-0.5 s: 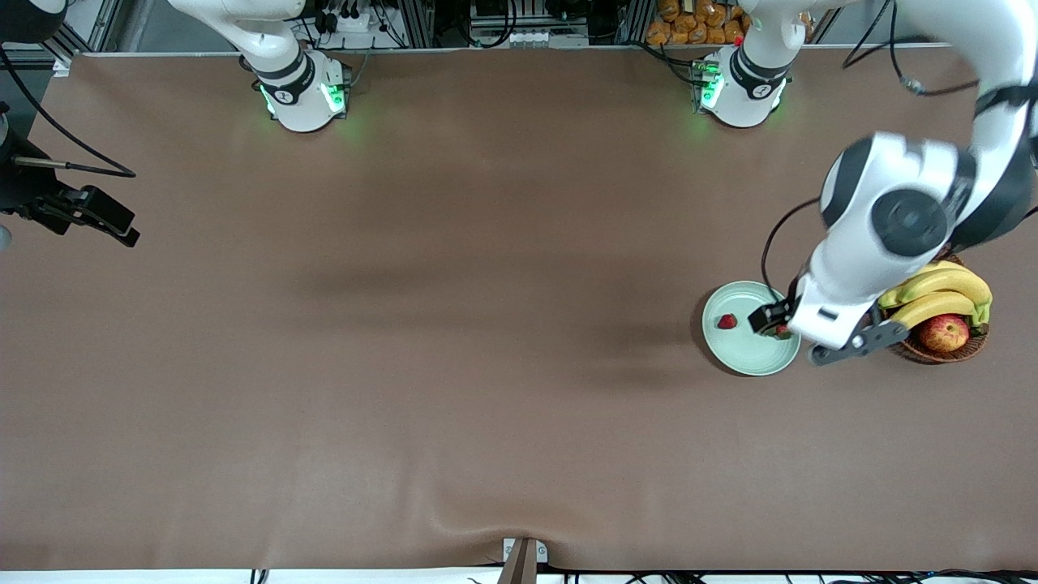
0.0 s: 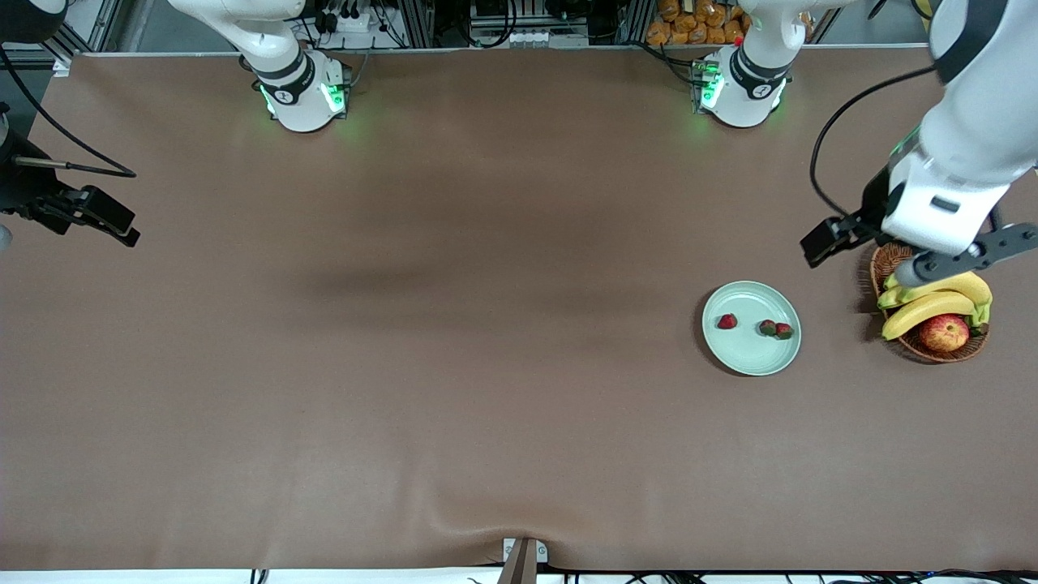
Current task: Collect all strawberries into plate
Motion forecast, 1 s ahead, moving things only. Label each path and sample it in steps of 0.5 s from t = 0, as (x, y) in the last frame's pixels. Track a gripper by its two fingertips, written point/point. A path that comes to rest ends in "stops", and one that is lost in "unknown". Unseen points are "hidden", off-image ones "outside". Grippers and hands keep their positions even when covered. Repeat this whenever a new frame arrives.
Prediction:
robot's left gripper: (810, 262)/(872, 242) (880, 208)/(950, 198) (912, 182)/(984, 177)

